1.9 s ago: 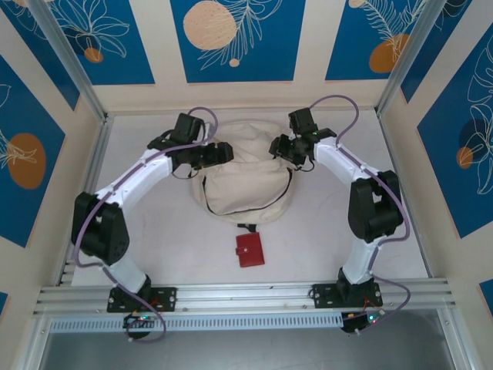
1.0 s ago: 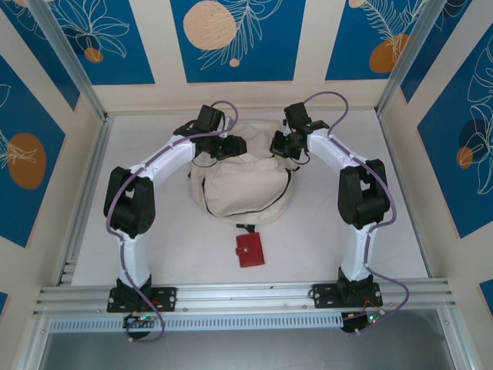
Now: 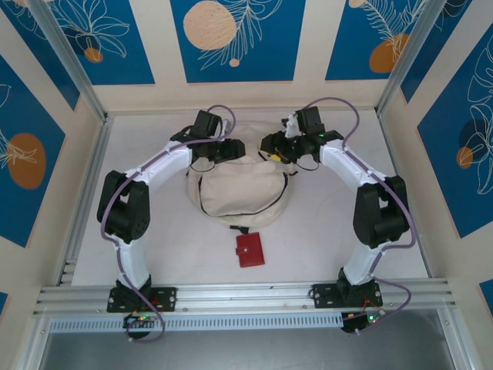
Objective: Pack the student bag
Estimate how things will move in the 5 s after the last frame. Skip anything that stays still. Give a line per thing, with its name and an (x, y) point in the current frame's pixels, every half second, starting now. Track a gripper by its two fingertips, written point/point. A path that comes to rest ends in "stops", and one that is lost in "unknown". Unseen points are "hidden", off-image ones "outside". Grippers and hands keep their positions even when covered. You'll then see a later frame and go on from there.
beige backpack: (240, 173) (240, 173) (240, 173) (239, 173) (238, 174) (238, 174) (235, 174) (222, 174) stops
robot's left gripper: (233, 157)/(244, 154) (244, 157)/(260, 154) (256, 156)/(272, 156) (255, 161)/(268, 162) (255, 162)/(268, 163) (259, 162)/(263, 162) (253, 165)/(255, 165) (231, 165)/(237, 165) (238, 167)/(246, 169) (235, 171)/(243, 174) (237, 170)/(237, 170)
robot's right gripper: (260, 149)/(268, 154) (276, 155)/(285, 162) (283, 166)/(291, 174) (270, 180)/(276, 186) (261, 189)/(266, 193) (263, 189)/(267, 193) (275, 172)/(280, 178) (264, 166)/(270, 172) (266, 168)/(275, 178) stops

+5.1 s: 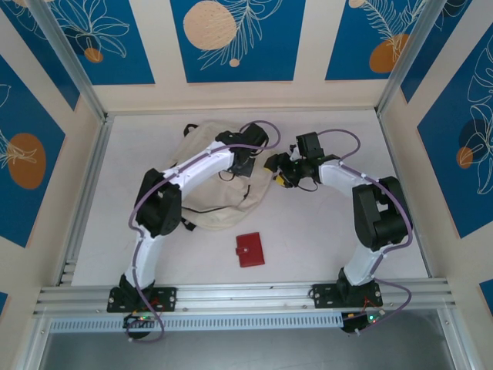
beige backpack: (221, 175) (220, 174) (220, 175) (222, 175) (228, 175) (230, 175) stops
red wallet: (250, 250) (250, 250) (250, 250) (250, 250) (250, 250) (250, 250) (250, 250) (251, 249) (259, 236) (283, 205) (284, 191)
robot's left gripper: (236, 168)/(236, 168) (235, 162)/(235, 162) (231, 164)/(231, 164) (199, 150)/(199, 150) (193, 156)/(193, 156) (174, 151)/(197, 149) (166, 169)/(194, 165) (167, 170)/(194, 165) (174, 170)/(200, 165) (199, 179)/(211, 177) (222, 198)/(232, 198)
robot's right gripper: (265, 168)/(274, 178) (244, 169)/(252, 178) (246, 176)/(247, 177) (253, 177)/(253, 178) (264, 170)/(266, 171) (268, 177)/(283, 181) (256, 238)/(270, 239) (255, 245)/(263, 245) (268, 234)/(268, 234) (293, 200)/(294, 200) (293, 188)/(293, 189)

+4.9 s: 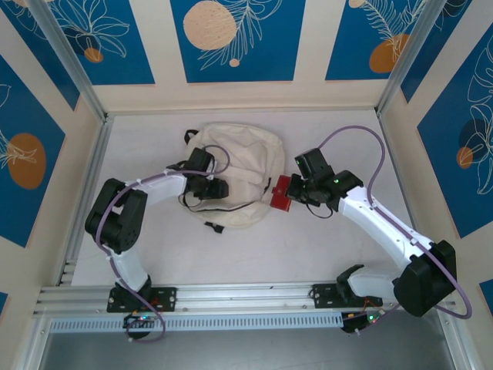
beige backpack: (231, 175) (238, 178) (246, 181) (249, 182) (249, 182) (249, 181) (249, 181) (248, 181) (247, 181) stops
red wallet: (283, 193) (287, 186) (291, 179) (290, 179) (287, 180) (275, 183) (263, 181) (255, 171) (244, 165) (237, 164) (235, 163)
robot's left gripper: (216, 195)/(226, 194) (249, 214)/(259, 215) (244, 181)/(262, 184) (239, 167)/(255, 166) (244, 167)/(250, 167) (245, 158)/(245, 158) (244, 156)/(244, 156) (245, 156)/(245, 156) (243, 157)/(245, 157) (222, 153)/(237, 151) (179, 171)/(199, 163)
robot's right gripper: (293, 191)/(293, 191) (300, 182)/(300, 182) (305, 175)/(305, 176) (301, 178)/(301, 178) (297, 180)/(298, 180) (286, 183)/(286, 183) (270, 181)/(270, 181) (265, 173)/(265, 173) (253, 164)/(253, 164) (242, 163)/(242, 166) (247, 171)/(253, 182)

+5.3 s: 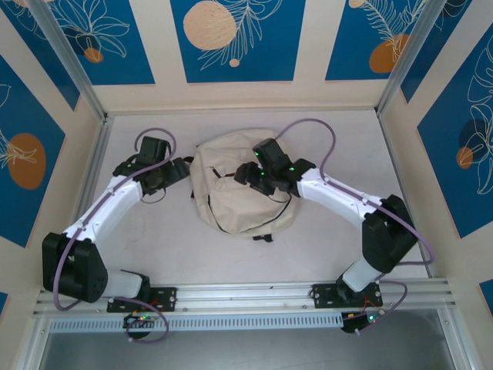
beige backpack: (244, 182) (244, 182) (244, 182) (244, 182) (245, 182) (245, 182) (245, 182) (251, 180) (259, 178) stops
robot's left gripper: (160, 183)/(181, 171) (147, 198)/(171, 183) (146, 198)/(169, 183) (158, 197)/(179, 183) (192, 189)/(205, 180) (208, 179)/(216, 173) (213, 176)/(213, 176) (214, 183)/(214, 183) (212, 179)/(218, 176) (233, 187)/(241, 180) (237, 184)/(237, 183)
robot's right gripper: (239, 178)/(253, 184) (215, 182)/(227, 176) (214, 177)/(222, 171) (220, 173)/(221, 172) (222, 165)/(222, 165) (223, 169)/(224, 169) (225, 170)/(225, 170) (239, 166)/(239, 166) (245, 163)/(245, 163) (243, 164)/(244, 164) (242, 167)/(243, 167)

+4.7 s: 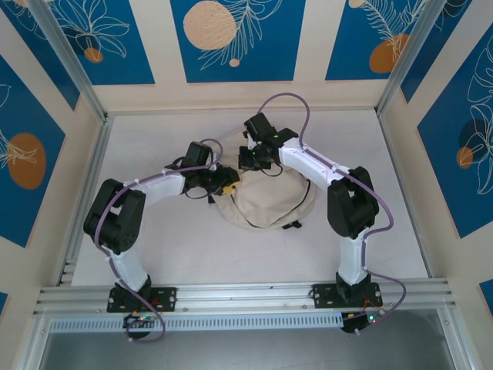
beige backpack: (262, 177) (262, 177) (253, 180) (249, 182) (243, 181) (238, 178) stops
robot's left gripper: (235, 187)/(240, 182) (235, 184)/(235, 184) (221, 186)/(221, 186) (215, 186)/(215, 186) (209, 181)/(209, 181) (190, 178)/(204, 170) (125, 174)/(152, 161) (116, 195)/(144, 185) (129, 188)/(157, 183) (139, 183)/(166, 181) (141, 177)/(167, 176)
robot's right gripper: (243, 165)/(243, 165) (245, 166)/(246, 166) (263, 162)/(263, 162) (282, 161)/(283, 161) (275, 161)/(276, 161) (262, 153)/(275, 156) (317, 140)/(345, 150) (327, 173)/(354, 179) (314, 174)/(340, 175) (310, 174)/(335, 173) (310, 172)/(335, 171)

